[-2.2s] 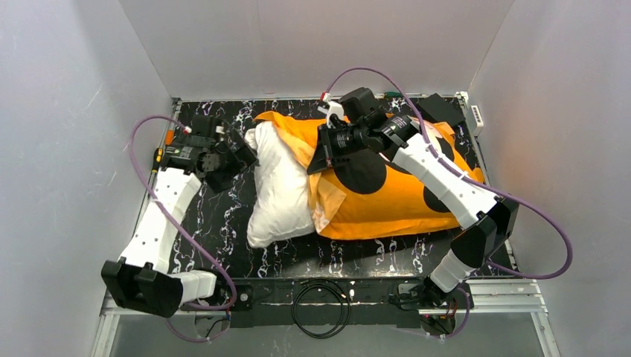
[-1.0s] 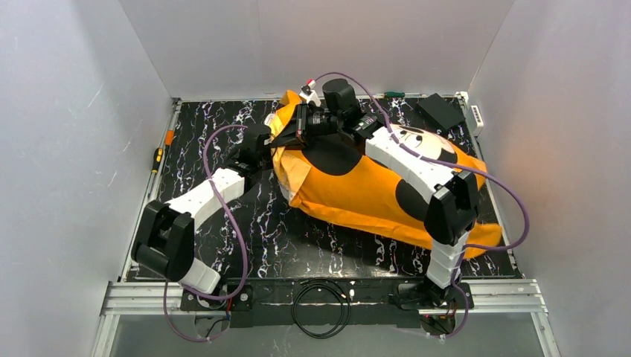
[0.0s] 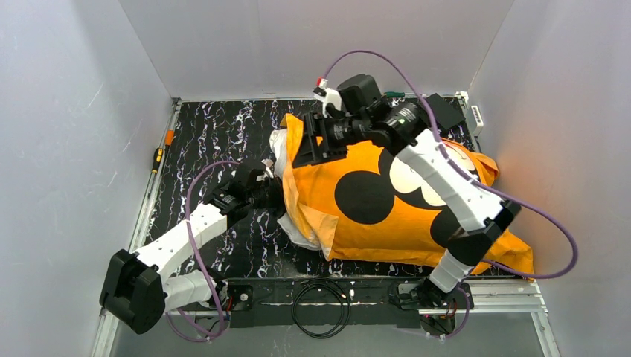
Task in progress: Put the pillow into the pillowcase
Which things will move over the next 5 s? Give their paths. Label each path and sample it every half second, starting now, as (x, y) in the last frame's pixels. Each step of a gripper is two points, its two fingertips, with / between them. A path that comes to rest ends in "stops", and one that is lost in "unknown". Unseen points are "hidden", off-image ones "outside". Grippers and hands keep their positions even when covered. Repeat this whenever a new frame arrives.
white pillow: (379, 197) (379, 196) (379, 195) (379, 196) (379, 197) (379, 193) (379, 186) (378, 193) (377, 195) (366, 172) (325, 120)
orange Mickey Mouse pillowcase: (396, 200) (392, 199) (388, 198) (388, 200) (388, 201) (388, 197) (388, 191) (388, 196) (385, 199) (372, 182) (329, 141)
robot's left gripper: (308, 208)/(308, 208) (309, 210)/(309, 210) (309, 207)/(309, 207) (308, 212)/(308, 212) (307, 211)/(307, 211) (308, 205)/(308, 205) (332, 179)/(332, 179) (281, 211)/(296, 195) (277, 203)/(285, 184) (301, 168)/(302, 167) (288, 59)/(288, 59)
robot's right gripper: (292, 165)/(310, 164) (310, 233)/(315, 231) (244, 240)/(250, 234) (285, 168)/(302, 163) (276, 188)/(282, 184) (295, 166)/(295, 166) (273, 151)/(273, 151) (278, 173)/(282, 173) (313, 174)/(340, 170) (329, 181)/(356, 180) (290, 126)/(310, 130)

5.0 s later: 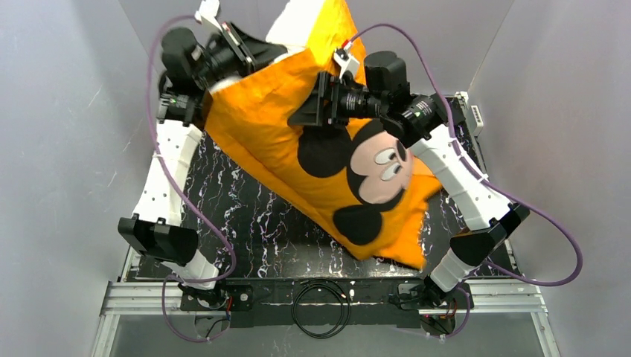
white pillow: (321, 116) (245, 91) (307, 110) (303, 133) (300, 139) (297, 126) (292, 119) (289, 117) (283, 115) (279, 108) (277, 106)
orange Mickey Mouse pillowcase: (325, 138) (249, 123) (303, 139) (291, 147) (284, 152) (280, 142) (274, 141) (272, 142) (272, 142) (270, 138) (267, 135)
robot's left gripper: (285, 51)/(285, 51) (247, 28)/(247, 28) (337, 101)/(337, 101) (347, 145)/(347, 145) (344, 132)/(344, 132) (334, 116)/(334, 116) (324, 107)/(324, 107) (318, 105)/(318, 105) (301, 105)/(301, 105) (295, 94)/(295, 94) (295, 94)/(295, 94)
robot's right gripper: (288, 121)/(307, 125) (312, 130)/(328, 141) (370, 140)/(393, 152) (395, 145)/(412, 152) (358, 147)/(363, 153) (349, 153)/(351, 155) (338, 143)/(347, 153) (321, 150)/(326, 157) (339, 176)/(339, 176) (338, 146)/(343, 148) (315, 125)/(317, 126)

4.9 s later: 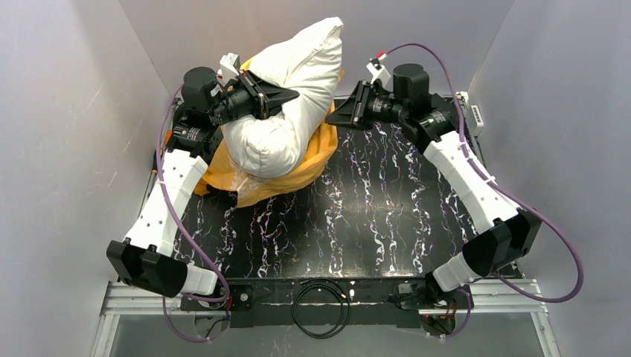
white pillow: (277, 106) (277, 106) (277, 104) (276, 104) (273, 104) (276, 107) (284, 119) (291, 127) (284, 123) (283, 117) (282, 111)
orange Mickey Mouse pillowcase: (267, 136) (266, 133) (265, 131) (264, 131) (263, 131) (265, 133) (275, 143) (291, 147) (289, 144) (285, 135) (280, 124)
robot's left gripper: (295, 94)/(295, 94) (295, 93)/(295, 93) (294, 91)/(294, 91) (294, 91)/(294, 91) (292, 92)/(292, 92) (292, 94)/(292, 94) (288, 109)/(288, 109) (285, 127)/(285, 127) (273, 122)/(273, 122) (280, 130)/(280, 130) (284, 116)/(284, 115)
robot's right gripper: (325, 119)/(327, 121) (304, 160)/(306, 161) (301, 147)/(313, 154) (301, 142)/(308, 149) (305, 134)/(309, 138) (298, 140)/(303, 145) (326, 158)/(326, 158) (340, 165)/(340, 165) (349, 157)/(353, 159) (335, 158)/(335, 159) (307, 163)/(308, 164)

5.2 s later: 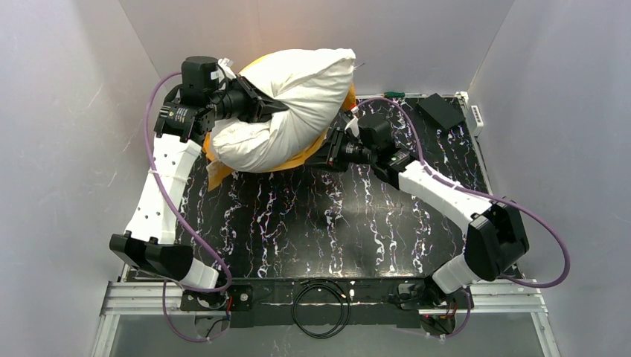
white pillow: (282, 109) (281, 100) (280, 92) (280, 91) (281, 93) (281, 96) (281, 97) (281, 101) (283, 109) stops
robot's left gripper: (285, 107)/(285, 107) (285, 96)/(285, 96) (285, 89)/(285, 89) (286, 89)/(286, 89) (286, 91)/(286, 91) (287, 94)/(287, 93) (286, 93)/(286, 93) (286, 99)/(286, 99) (284, 113)/(284, 113) stops
robot's right gripper: (306, 161)/(308, 163) (293, 141)/(297, 145) (293, 128)/(297, 134) (295, 123)/(295, 125) (294, 126)/(298, 133) (292, 129)/(299, 139) (290, 135)/(296, 141) (301, 147)/(301, 147) (312, 156)/(312, 156) (303, 150)/(309, 157) (293, 141)/(299, 150)

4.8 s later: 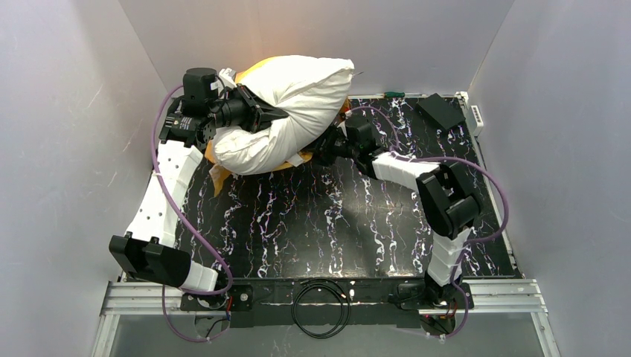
robot's right gripper: (298, 147)/(304, 155) (295, 146)/(296, 146) (319, 170)/(330, 177) (325, 156)/(337, 163) (312, 146)/(315, 150) (295, 149)/(300, 157) (295, 145)/(295, 145) (310, 161)/(310, 161) (320, 167)/(320, 167) (326, 162)/(336, 169) (303, 138)/(305, 140)

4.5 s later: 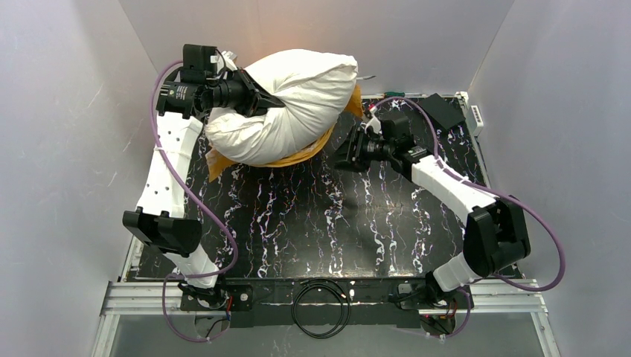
white pillow: (284, 108) (283, 105) (283, 103) (283, 101) (282, 99) (285, 100) (288, 102) (290, 105) (289, 89) (294, 87) (307, 117)
orange Mickey Mouse pillowcase: (283, 121) (282, 117) (280, 114) (279, 112) (278, 108) (285, 111) (292, 116) (301, 118) (314, 113) (322, 112) (352, 135)
robot's left gripper: (281, 104)/(281, 104) (283, 101)/(283, 101) (285, 101)/(285, 101) (286, 102)/(286, 102) (285, 101)/(285, 101) (285, 98)/(285, 98) (287, 95)/(287, 95) (283, 105)/(283, 105) (269, 85)/(271, 83) (288, 88)/(308, 85) (251, 108)/(251, 108)
robot's right gripper: (326, 160)/(334, 166) (302, 138)/(304, 141) (296, 131)/(300, 137) (294, 130)/(303, 142) (288, 122)/(295, 133) (292, 124)/(292, 124) (314, 137)/(314, 137) (327, 139)/(327, 139) (326, 115)/(326, 115) (328, 99)/(328, 99) (322, 94)/(322, 94)

